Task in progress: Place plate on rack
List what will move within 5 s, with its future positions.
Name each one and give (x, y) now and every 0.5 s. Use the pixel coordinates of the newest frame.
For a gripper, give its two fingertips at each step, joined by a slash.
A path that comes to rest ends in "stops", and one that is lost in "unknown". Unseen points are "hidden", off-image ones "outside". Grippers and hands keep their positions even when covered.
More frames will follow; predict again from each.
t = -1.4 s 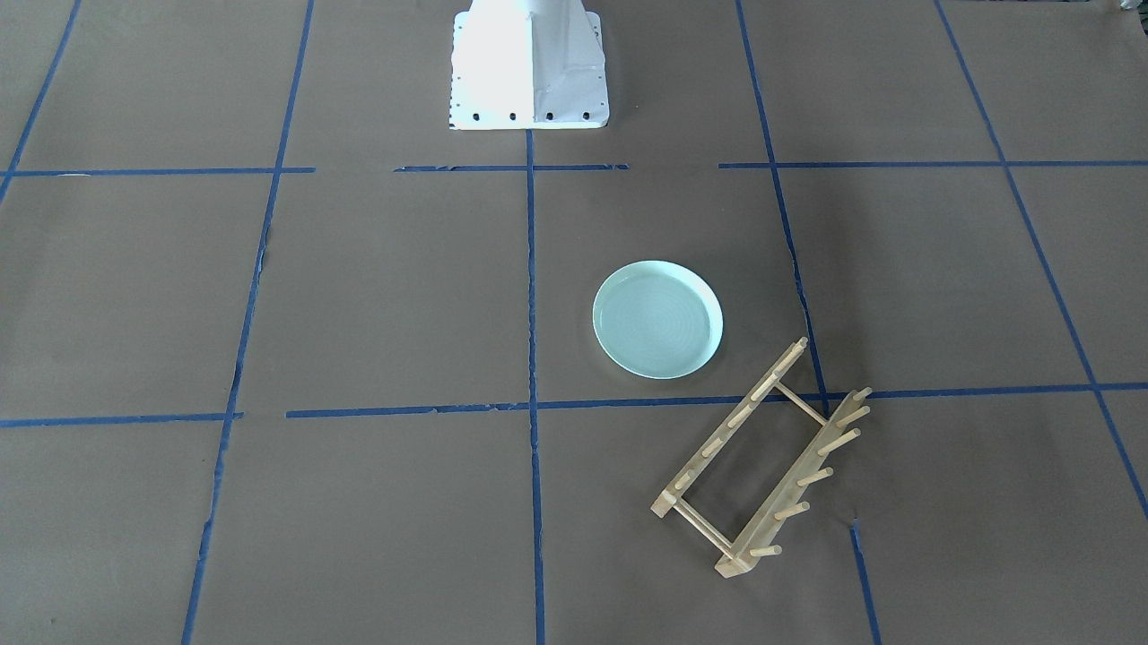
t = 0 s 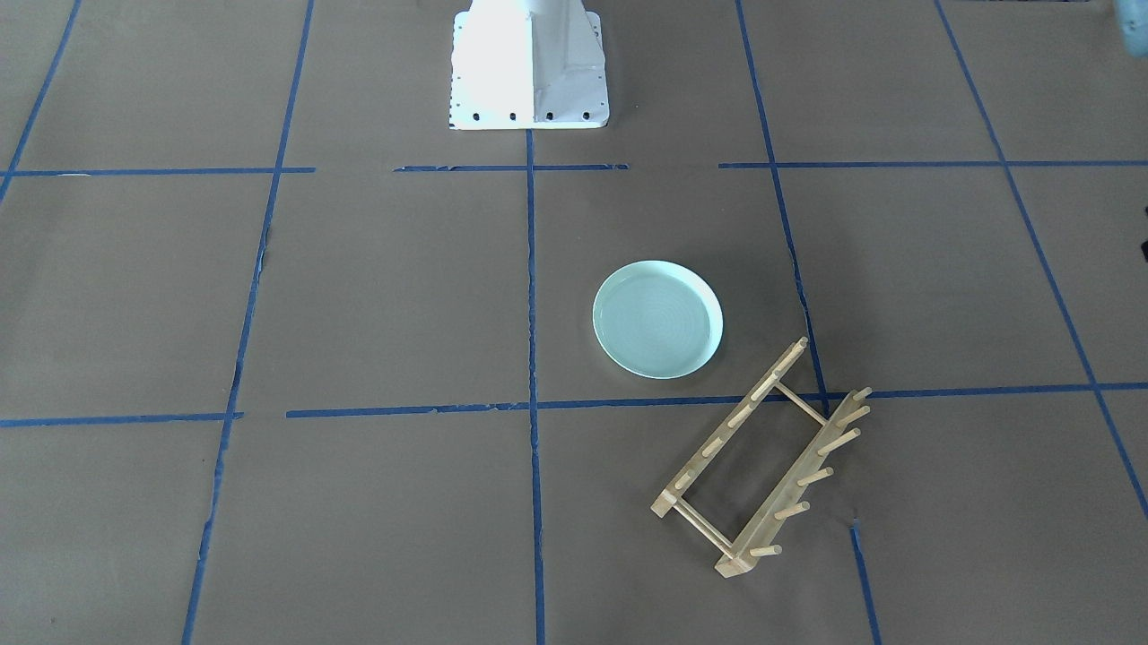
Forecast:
light green plate: (658, 319) (658, 319) (658, 319) (658, 319) (658, 319) (658, 319) (658, 321) (659, 323) (683, 312) (706, 329) (729, 378)
robot's left gripper: outside/(1108, 252) (950, 252)/(862, 247) (777, 271)/(700, 268) (681, 305)/(613, 303) (635, 317)/(573, 322) (622, 333)/(565, 337) (606, 339)/(584, 341) (596, 336)/(592, 336) (613, 304)/(611, 305) (683, 288)/(681, 288) (774, 349)/(772, 349)

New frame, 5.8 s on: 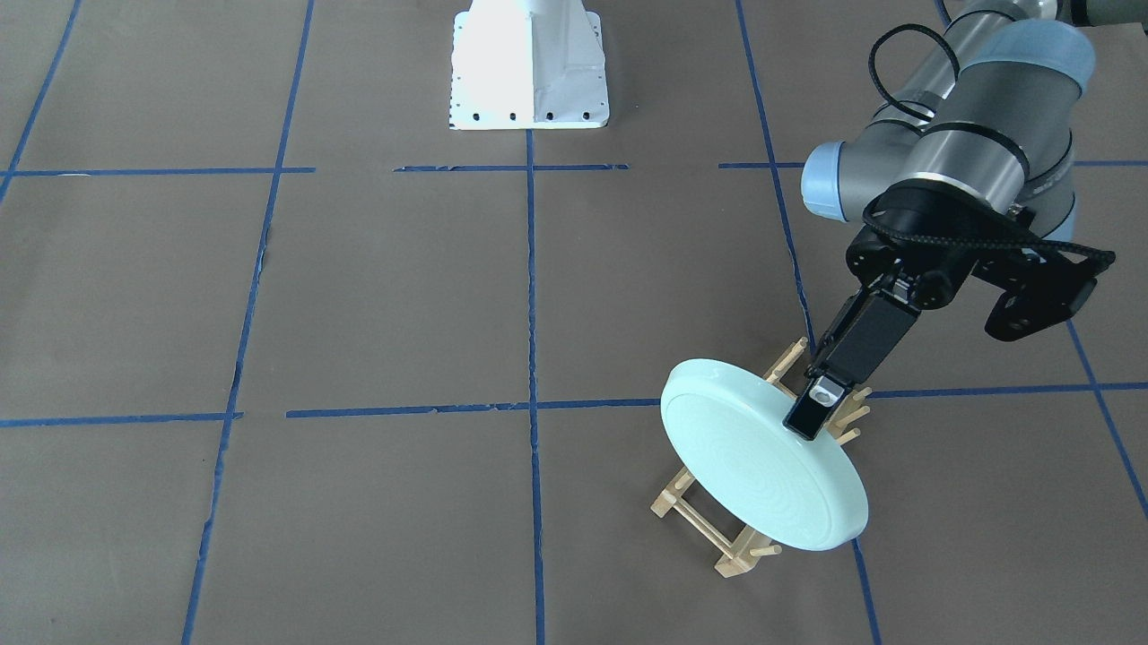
light green plate: (764, 453) (783, 461) (793, 466) (789, 466) (791, 472) (783, 479) (768, 487) (754, 495) stops
robot's left gripper: (801, 433)/(802, 433) (818, 448)/(819, 448) (834, 459)/(835, 459) (836, 464)/(837, 464) (835, 476)/(836, 477) (810, 477)/(811, 478) (806, 486)/(807, 486) (799, 485)/(803, 489) (798, 465)/(808, 475) (832, 440)/(798, 434) (972, 412)/(895, 395)

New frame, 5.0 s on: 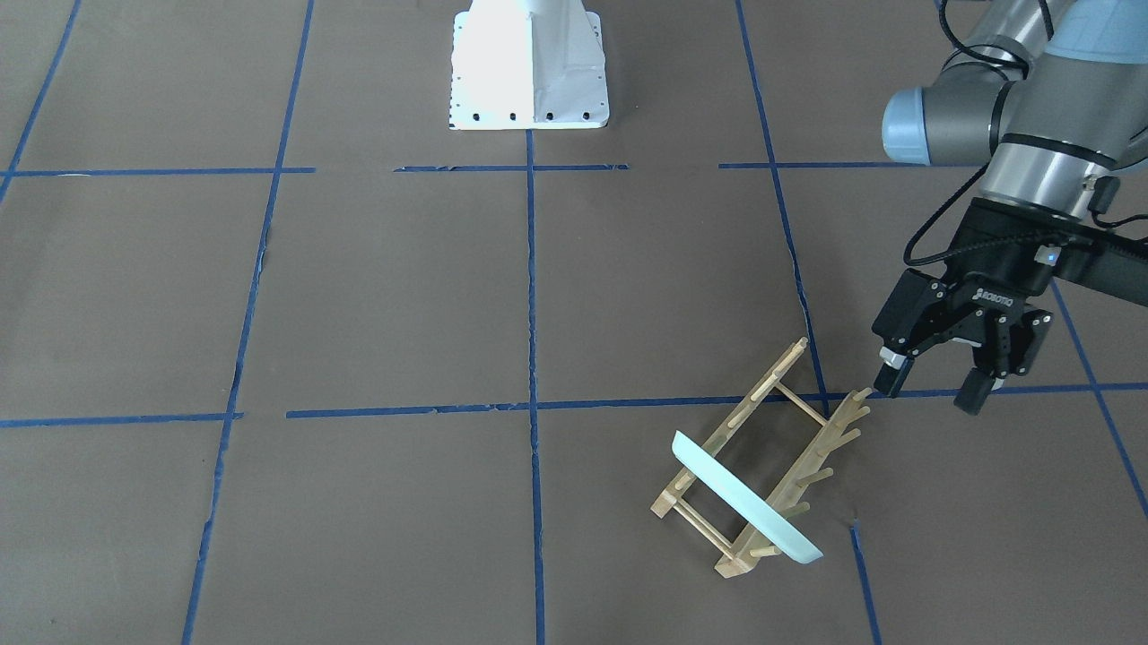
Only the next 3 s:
robot's left gripper: (955, 413)/(882, 396) (1146, 386)/(1047, 373) outside outside outside outside outside

